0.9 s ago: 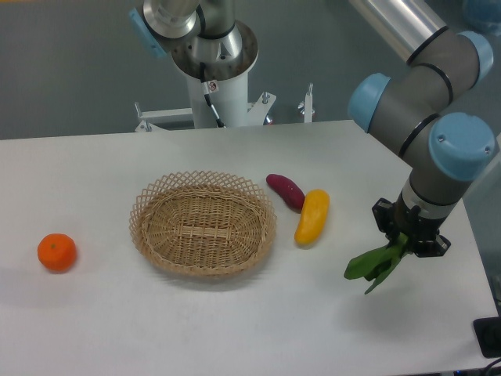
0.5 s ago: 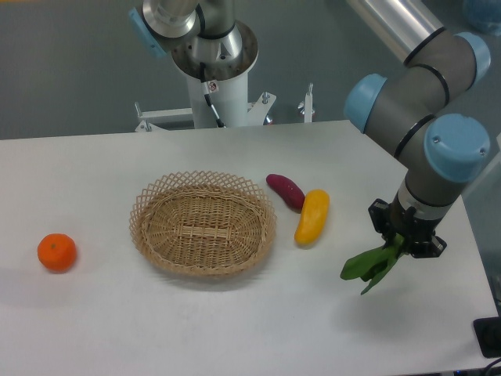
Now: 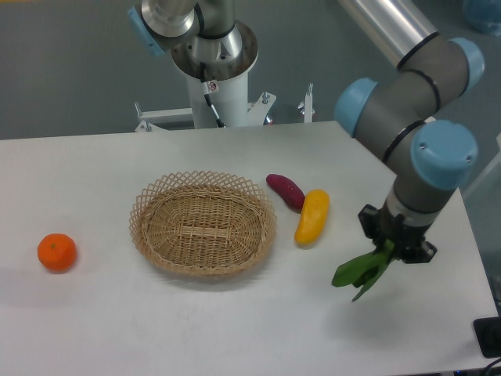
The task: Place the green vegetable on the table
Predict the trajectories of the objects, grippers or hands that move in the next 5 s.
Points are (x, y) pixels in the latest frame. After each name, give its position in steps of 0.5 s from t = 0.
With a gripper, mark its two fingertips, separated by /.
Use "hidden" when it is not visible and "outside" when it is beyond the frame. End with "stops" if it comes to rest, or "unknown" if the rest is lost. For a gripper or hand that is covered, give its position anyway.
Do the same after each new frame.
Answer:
green bok choy: (371, 265) (305, 288) (239, 308) (191, 321) (160, 330) (128, 339) (120, 340) stops
gripper: (394, 259)/(381, 250) (329, 283)/(317, 273) (256, 305)/(246, 294) (189, 315)/(181, 302) (126, 317)/(119, 300) (125, 306)/(115, 281) (144, 305)/(124, 267) (261, 294)/(224, 264) (358, 279)/(317, 249) (413, 267)/(369, 236) (438, 266)/(395, 235)

